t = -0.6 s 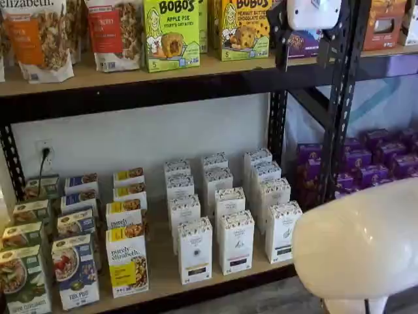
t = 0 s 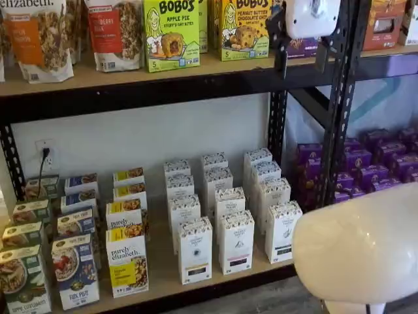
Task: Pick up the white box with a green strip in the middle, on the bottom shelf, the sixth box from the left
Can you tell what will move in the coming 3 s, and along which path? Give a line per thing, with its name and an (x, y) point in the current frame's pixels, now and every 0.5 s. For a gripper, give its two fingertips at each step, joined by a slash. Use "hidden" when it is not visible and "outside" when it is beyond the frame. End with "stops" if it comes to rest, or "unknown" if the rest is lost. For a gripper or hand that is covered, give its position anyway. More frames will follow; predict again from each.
robot gripper: (283, 78)/(321, 73) (278, 113)/(314, 107) (273, 148)/(307, 142) (268, 184)/(299, 177) (268, 193)/(297, 186) (267, 202)/(296, 195) (267, 207)/(295, 201)

